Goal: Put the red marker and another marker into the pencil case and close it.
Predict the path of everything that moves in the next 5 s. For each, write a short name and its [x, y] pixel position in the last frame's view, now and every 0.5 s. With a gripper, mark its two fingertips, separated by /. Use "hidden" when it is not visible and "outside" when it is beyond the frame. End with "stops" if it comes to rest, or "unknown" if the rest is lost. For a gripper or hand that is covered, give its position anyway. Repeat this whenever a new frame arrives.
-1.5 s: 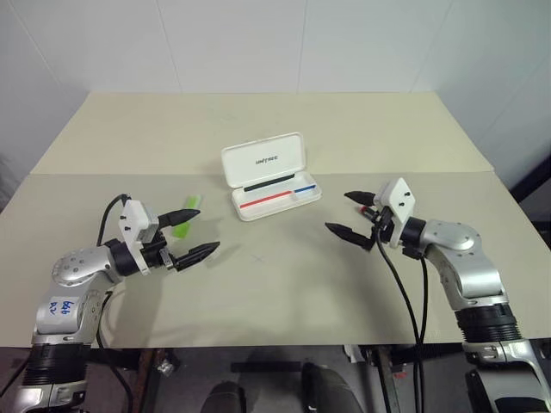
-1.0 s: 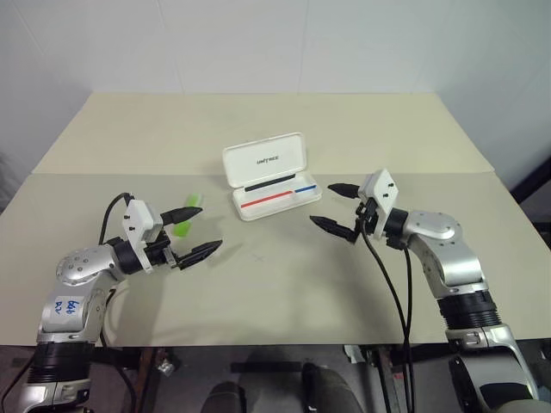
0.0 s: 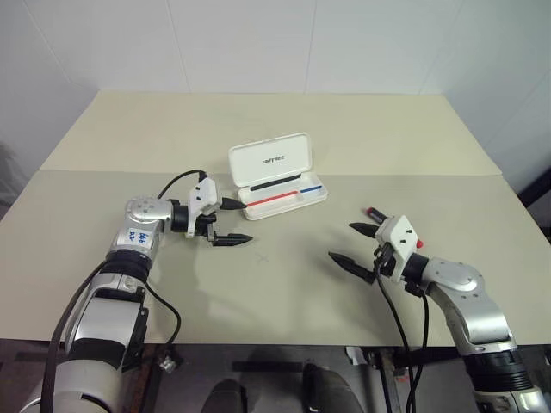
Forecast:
white pencil case: [276, 176] [276, 176] [276, 176] [276, 180] [275, 184] [275, 192] [279, 207] [283, 222] stops
left gripper: [247, 206]/[253, 238] [255, 207]/[259, 240] [263, 208]/[264, 241] [257, 214]/[258, 239] [250, 221]/[251, 236] [242, 231]/[243, 238] [244, 243]/[244, 250] [246, 255]/[245, 262] [251, 252]/[249, 264] [258, 240]/[253, 274] [268, 235]/[260, 281]
right gripper: [349, 225]/[328, 253] [353, 223]/[331, 251] [356, 221]/[334, 250] [359, 220]/[336, 248] [361, 220]/[339, 247] [369, 221]/[347, 248] [381, 226]/[360, 256] [393, 231]/[374, 264] [393, 230]/[374, 262] [391, 229]/[372, 262] [386, 229]/[367, 262]

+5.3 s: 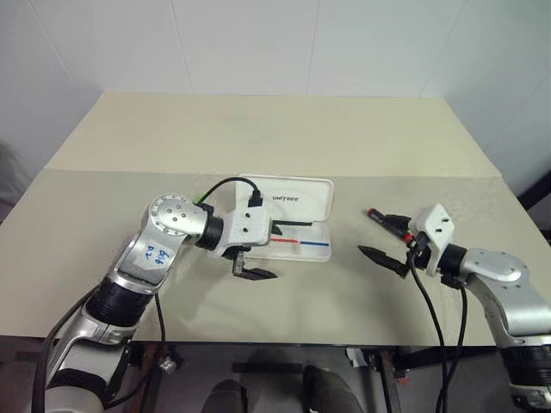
red and black marker: [395, 229] [393, 228] [391, 227] [380, 215] [365, 197] [349, 179] [290, 216] [275, 226] [275, 226] [275, 226] [280, 226]
green highlighter: [195, 214] hidden [188, 216] [187, 216] [186, 216] [185, 216] [184, 216] [184, 216] [184, 216] [184, 216] [190, 215]
left gripper: [282, 234]/[278, 276] [254, 206]/[267, 249] [218, 206]/[231, 249] [201, 206]/[214, 249] [197, 204]/[210, 247] [193, 202]/[206, 245] [183, 208]/[194, 249] [170, 210]/[182, 250] [163, 206]/[182, 239] [159, 202]/[187, 223] [171, 204]/[200, 216]
right gripper: [381, 216]/[358, 246] [379, 194]/[357, 217] [379, 202]/[359, 222] [367, 194]/[352, 211] [347, 177]/[338, 191] [326, 159]/[325, 170] [265, 208]/[266, 216] [252, 207]/[250, 228] [268, 188]/[260, 223] [290, 170]/[279, 212] [313, 170]/[300, 211]

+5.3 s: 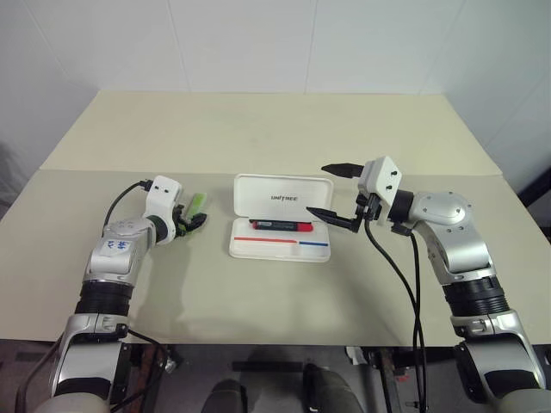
green highlighter: [192, 214] [191, 210] [206, 169] [251, 193] [260, 218] [269, 244] [268, 243] [267, 246] [266, 248] stops
left gripper: [179, 205]/[207, 215] [189, 206]/[201, 211] [209, 163]/[219, 176] [253, 184]/[260, 202] [263, 210]/[267, 227] [274, 236]/[275, 252] [275, 224]/[275, 249] [278, 214]/[278, 249] [268, 208]/[269, 250] [234, 201]/[236, 245] [215, 202]/[216, 246]
right gripper: [321, 168]/[307, 208] [336, 163]/[319, 202] [363, 183]/[348, 222] [365, 223]/[362, 265] [362, 225]/[358, 266] [358, 226]/[355, 267] [368, 211]/[357, 248] [379, 194]/[362, 227] [397, 186]/[374, 212] [407, 199]/[385, 221] [401, 204]/[386, 216]

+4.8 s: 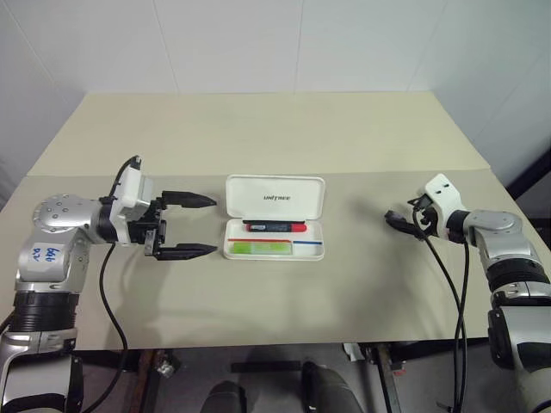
white pencil case: [275, 218] [275, 218] [275, 218] [275, 218] [275, 218] [277, 218] [275, 218] [275, 218] [275, 226] [275, 234] [275, 235]
small gray eraser: [395, 219] [398, 213] [335, 217] [308, 244] [305, 247] [306, 249] [305, 249] [305, 249] [305, 249] [305, 249] hidden
left gripper: [217, 203]/[218, 248] [211, 200]/[214, 244] [201, 203]/[204, 247] [191, 210]/[195, 253] [190, 209]/[195, 252] [186, 186]/[198, 224] [192, 174]/[200, 187] [209, 176]/[211, 181] [235, 189]/[237, 192] [250, 204]/[252, 207] [254, 217]/[255, 221]
right gripper: [407, 201]/[385, 219] [393, 207]/[387, 212] [329, 213]/[327, 220] [303, 237]/[302, 247] [303, 225]/[303, 254] [308, 208]/[306, 248] [332, 209]/[324, 245] [348, 207]/[336, 240] [364, 209]/[350, 242] [373, 209]/[360, 243] [368, 206]/[361, 242]

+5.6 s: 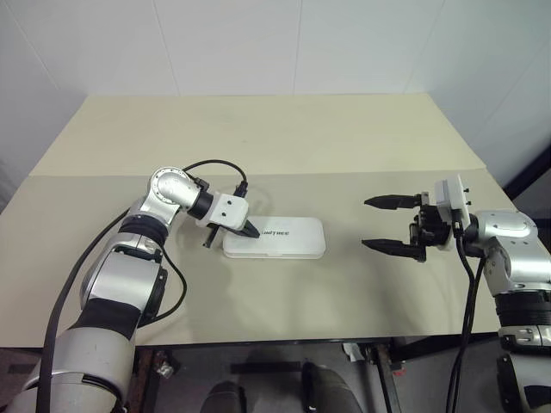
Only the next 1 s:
left gripper: [259, 233]/[258, 237] [254, 186]/[256, 196] [208, 194]/[214, 234]
right gripper: [363, 202]/[362, 242] [362, 194]/[358, 234] [358, 181]/[353, 219]

